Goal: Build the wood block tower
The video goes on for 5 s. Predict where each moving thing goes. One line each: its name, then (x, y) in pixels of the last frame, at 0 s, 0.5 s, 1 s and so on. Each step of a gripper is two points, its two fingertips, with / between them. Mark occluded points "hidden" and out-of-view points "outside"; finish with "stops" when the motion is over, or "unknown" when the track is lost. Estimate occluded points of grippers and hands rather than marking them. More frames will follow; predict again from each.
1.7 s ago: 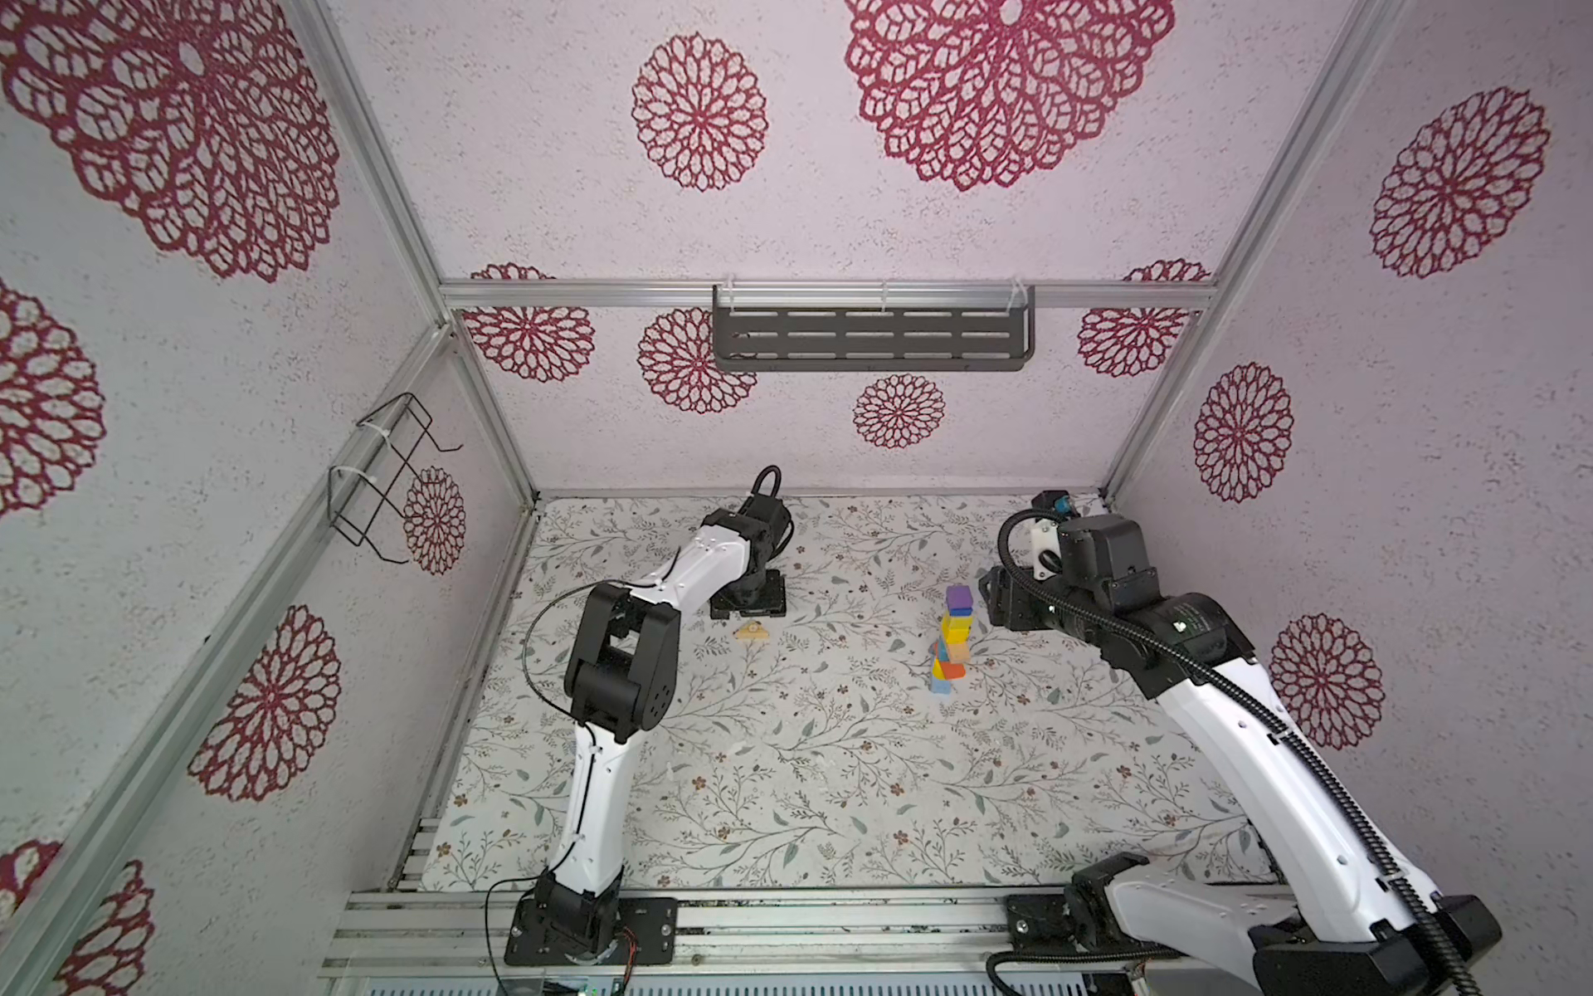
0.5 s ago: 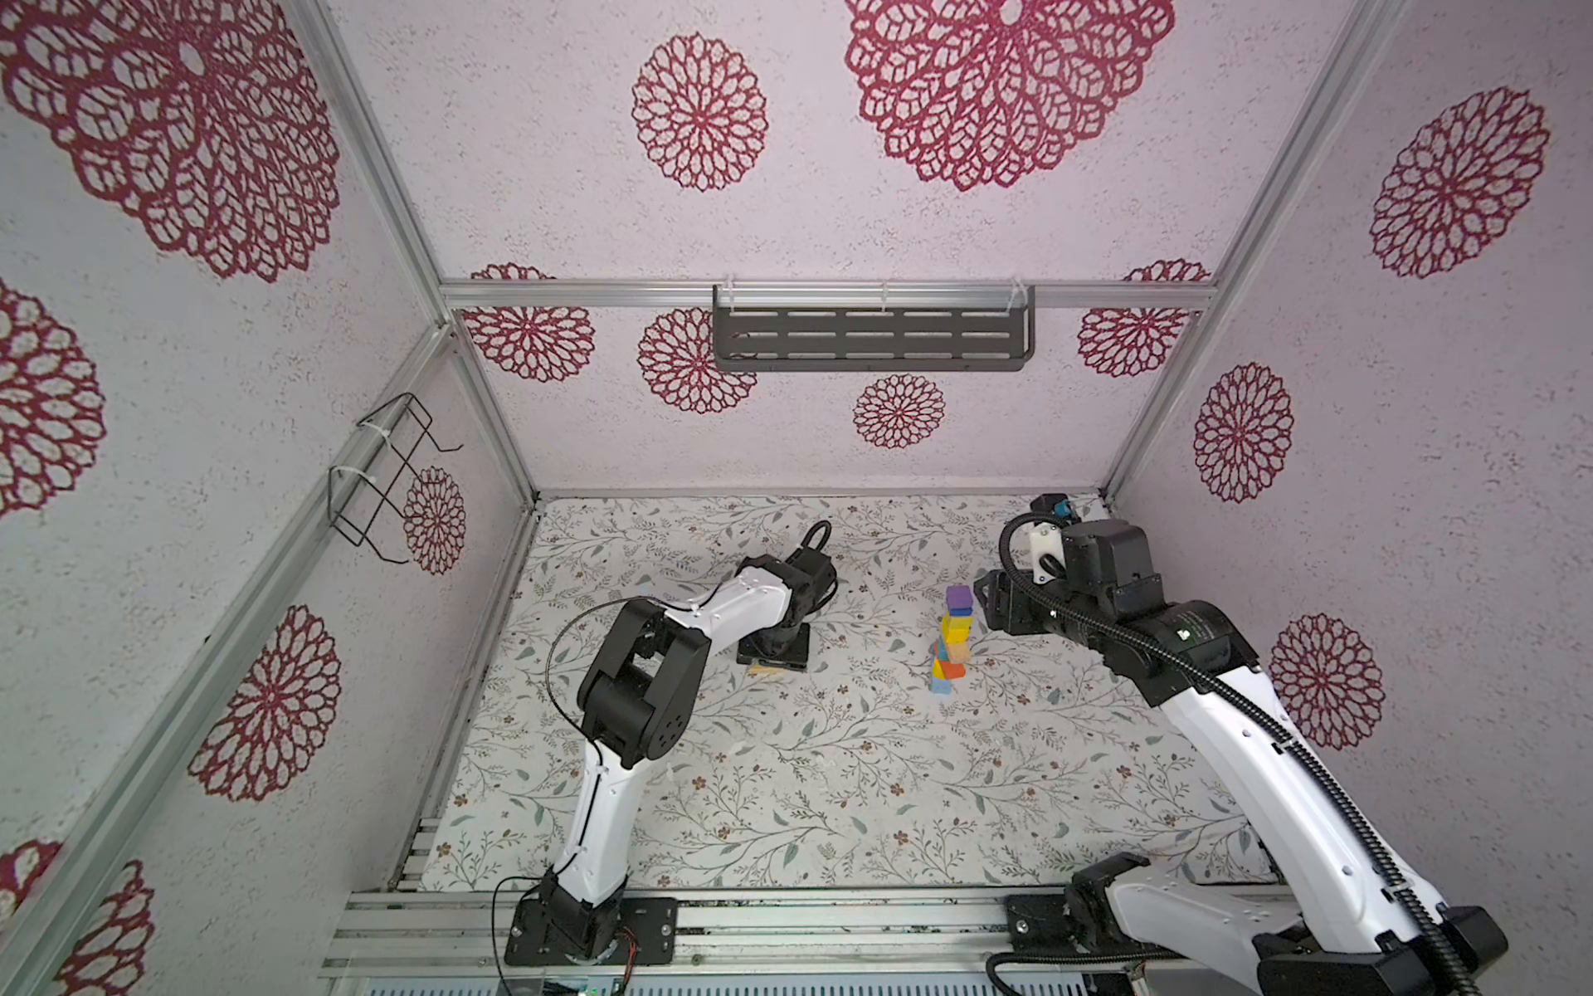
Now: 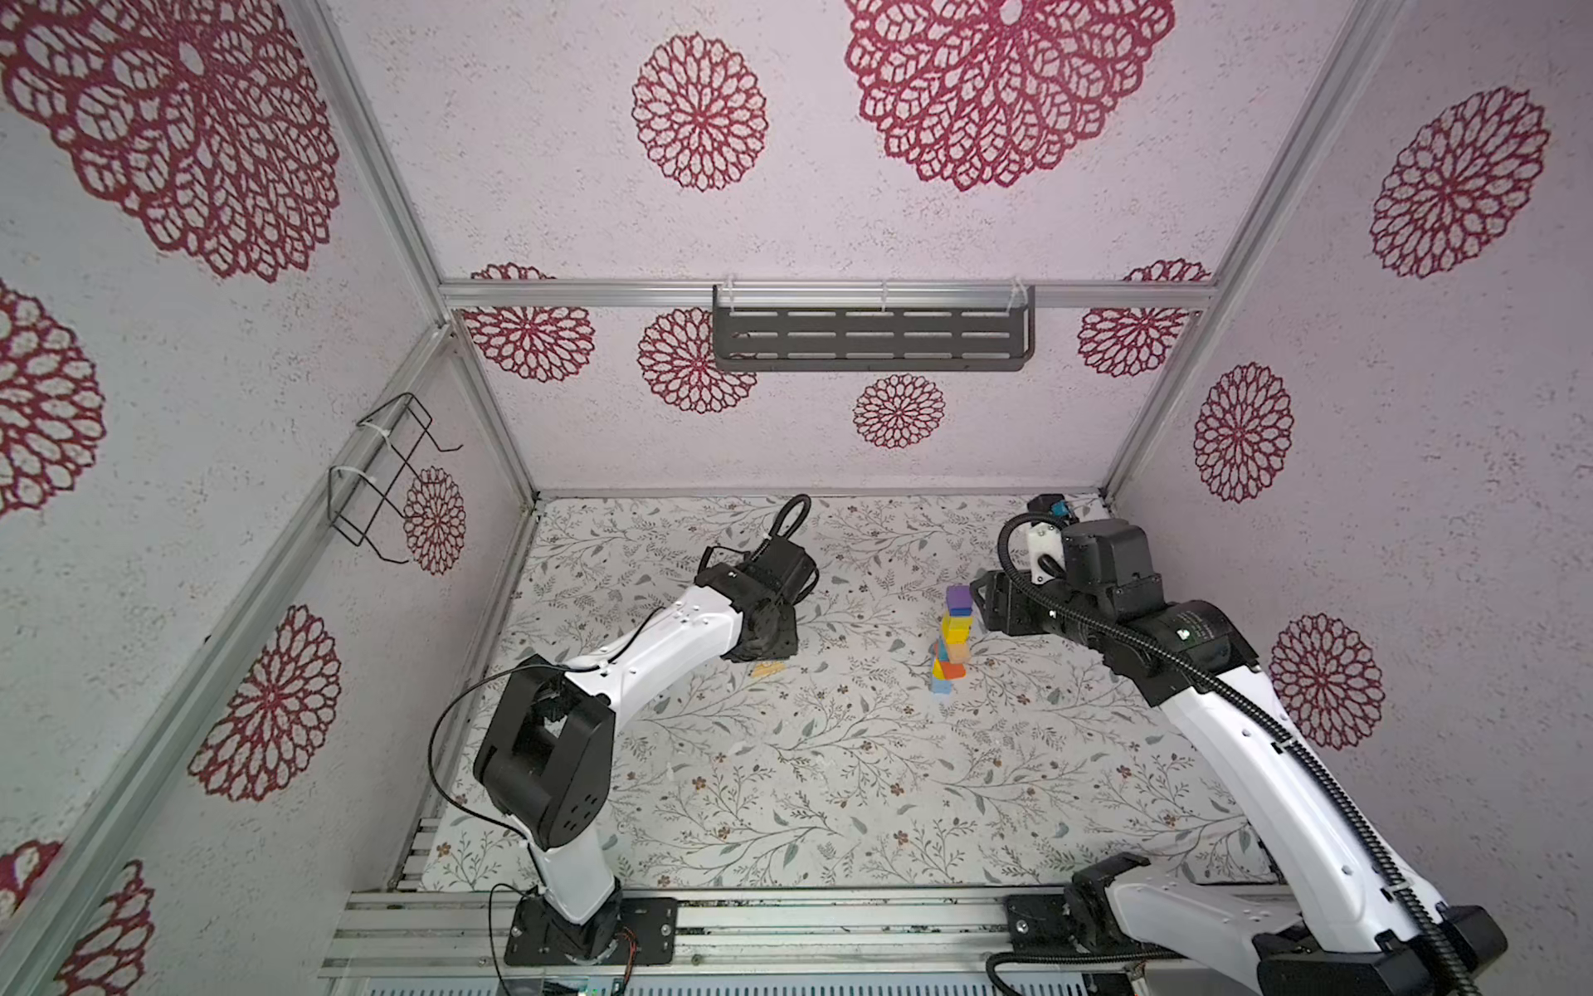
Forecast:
small orange wood block: (767, 665) hidden hidden (767, 665) (767, 665) (767, 665) (767, 665) (767, 665) hidden hidden (707, 533)
robot's left gripper: (751, 646)/(775, 645) (747, 673)/(770, 672) (737, 675)/(756, 673) (725, 656)/(744, 653) (736, 651)/(778, 645) (755, 662)/(792, 658) (754, 665)/(785, 661) (760, 664)/(778, 662) (754, 606)/(773, 599) (712, 550)/(727, 539) (699, 530)/(711, 516)
robot's right gripper: (972, 589)/(1020, 586) (968, 590)/(1016, 587) (966, 591)/(1013, 588) (965, 593)/(1012, 590) (978, 622)/(1026, 619) (984, 636)/(1034, 634) (988, 640)/(1039, 638) (985, 644)/(1036, 641) (962, 628)/(1007, 628) (860, 595)/(906, 587) (794, 547)/(832, 542)

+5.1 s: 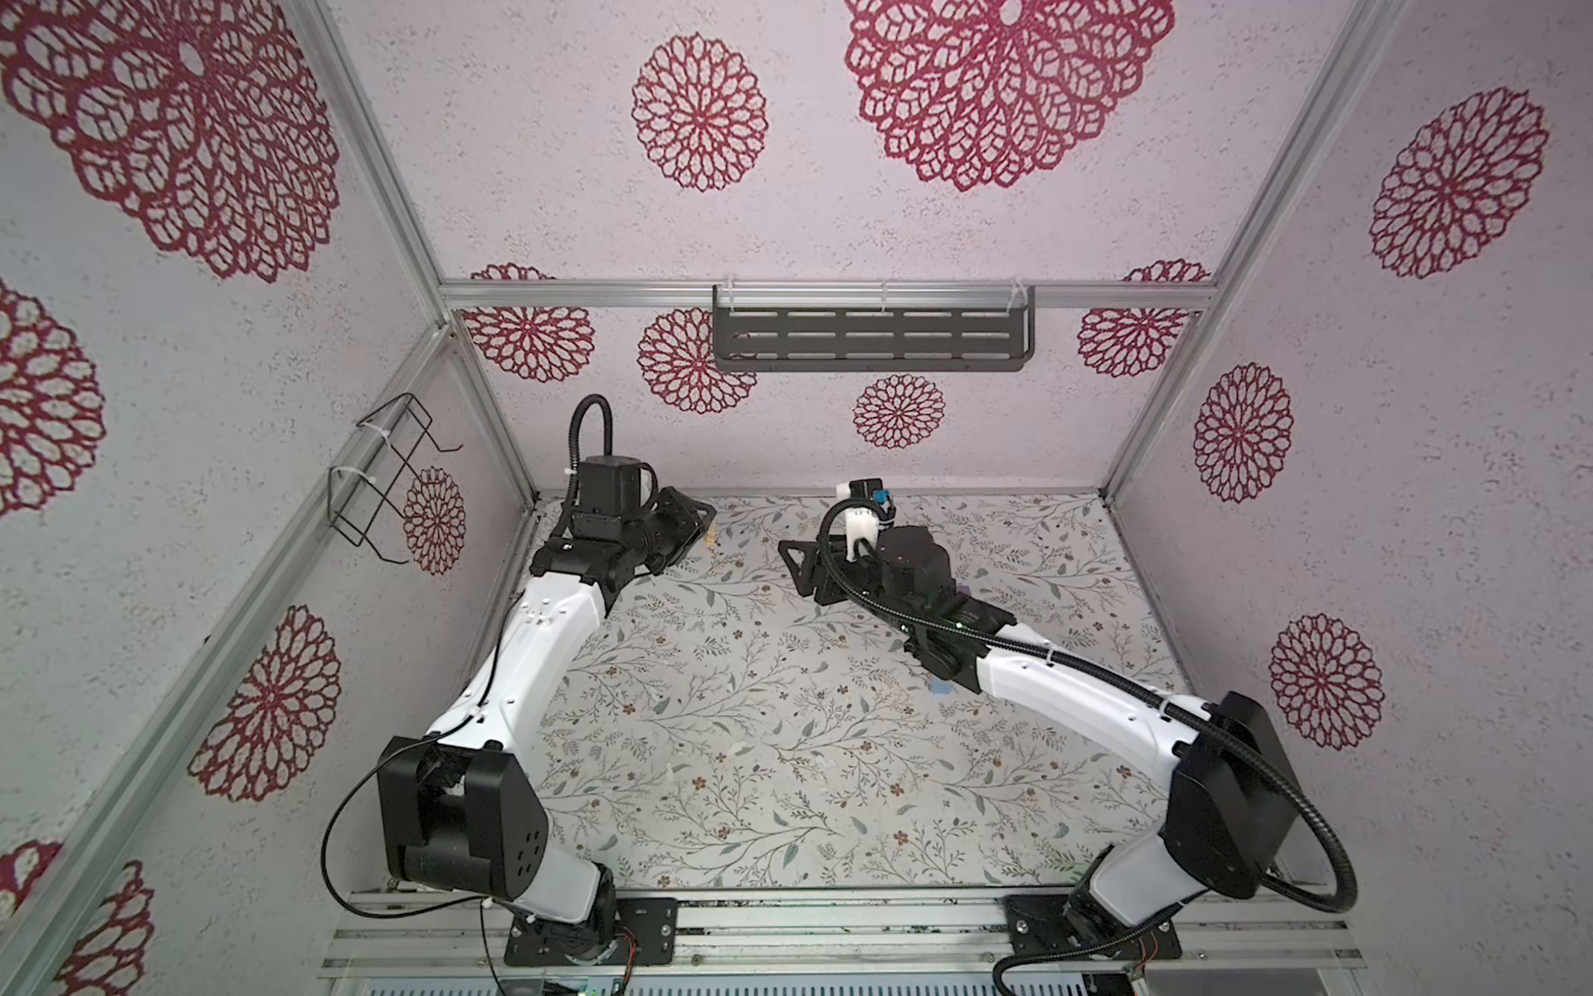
small orange wood block: (707, 533) (722, 518) (734, 510) (738, 511) (741, 512) hidden (824, 523) (911, 588) (953, 588) hidden hidden
robot's left gripper: (701, 524)/(712, 510) (714, 509)/(725, 494) (727, 501)/(738, 487) (732, 504)/(744, 489) (734, 514)/(746, 500) (712, 532)/(754, 490) (678, 571)/(730, 536) (706, 640)/(762, 614) (715, 650)/(770, 625) stops
robot's right gripper: (781, 545)/(817, 539) (740, 532)/(760, 527) (731, 526)/(749, 520) (731, 518)/(745, 514) (736, 516)/(742, 515) (747, 530)/(753, 528) (825, 532)/(833, 529) (912, 600)/(920, 596) (952, 595)/(961, 592) stops

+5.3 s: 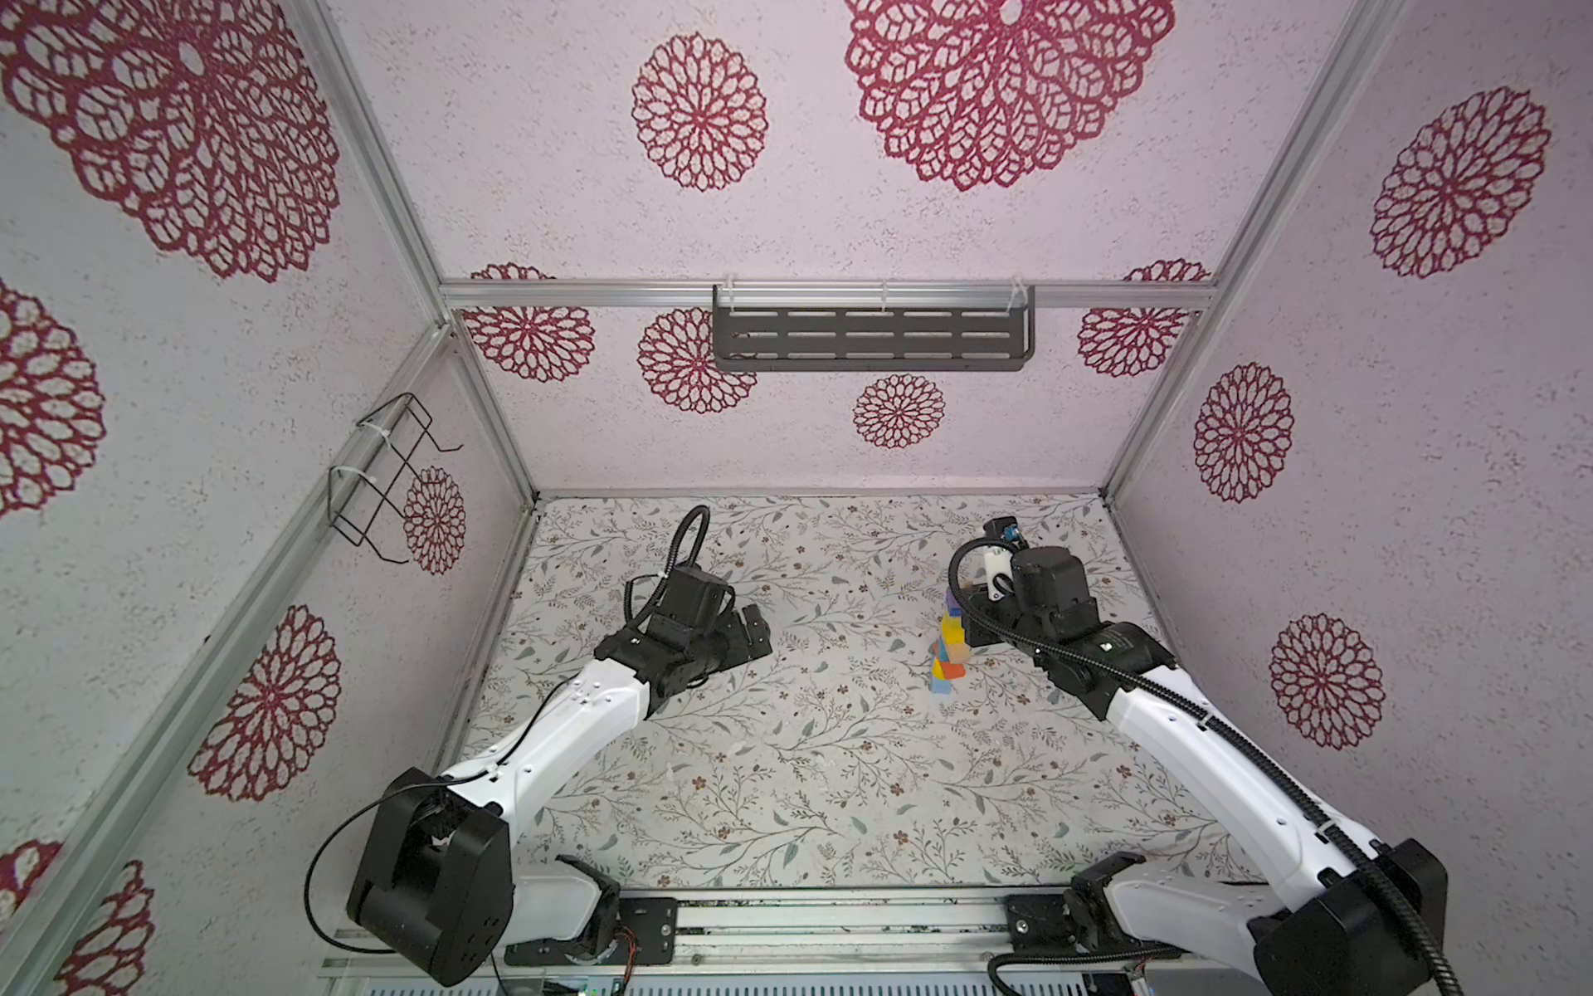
robot's left gripper: (709, 650)/(766, 629) (709, 653)/(765, 631) (710, 653)/(766, 632) (710, 654)/(767, 632) (708, 656)/(764, 635) (676, 605)/(740, 584) (571, 639)/(640, 607) (535, 680)/(606, 643) (500, 681)/(566, 643) (490, 665)/(552, 631) (510, 640)/(572, 613)
robot's right gripper: (961, 596)/(970, 594) (961, 596)/(971, 595) (960, 596)/(971, 594) (957, 596)/(974, 594) (955, 596)/(977, 593) (988, 556)/(1018, 553) (1087, 621)/(1123, 630) (1073, 667)/(1146, 698) (1104, 669)/(1170, 707) (1072, 636)/(1138, 664) (1043, 642)/(1110, 657)

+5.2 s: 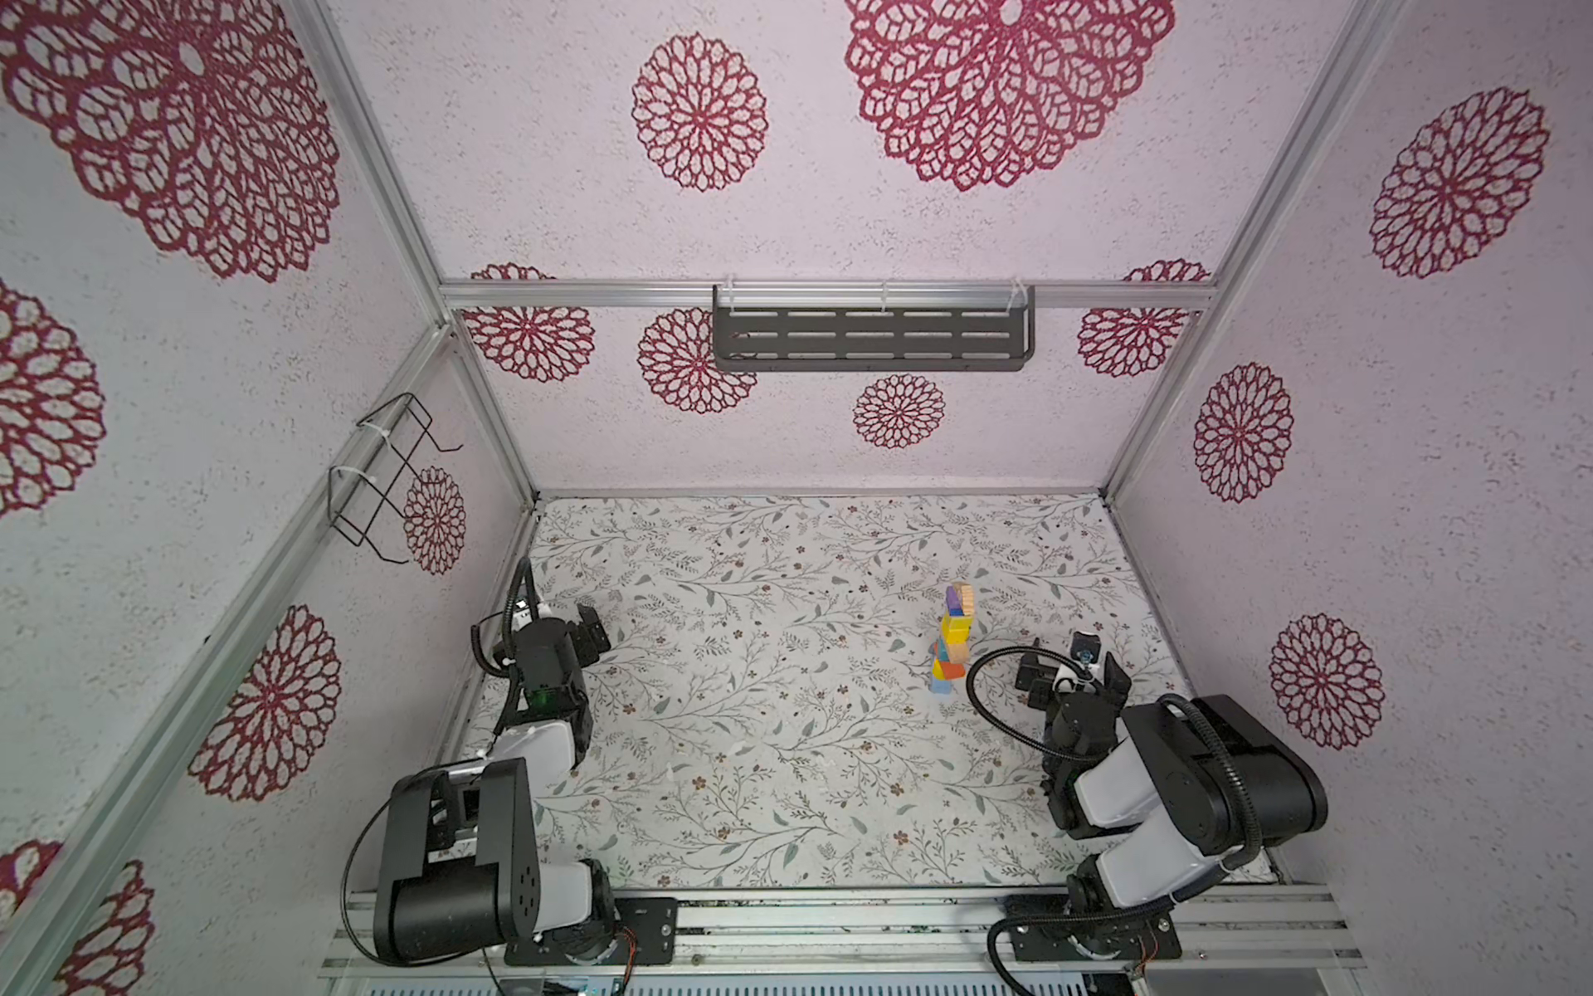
robot's left gripper: (516, 634)/(579, 609) (514, 627)/(578, 603) (551, 645)/(612, 629) (545, 615)/(607, 600) stops

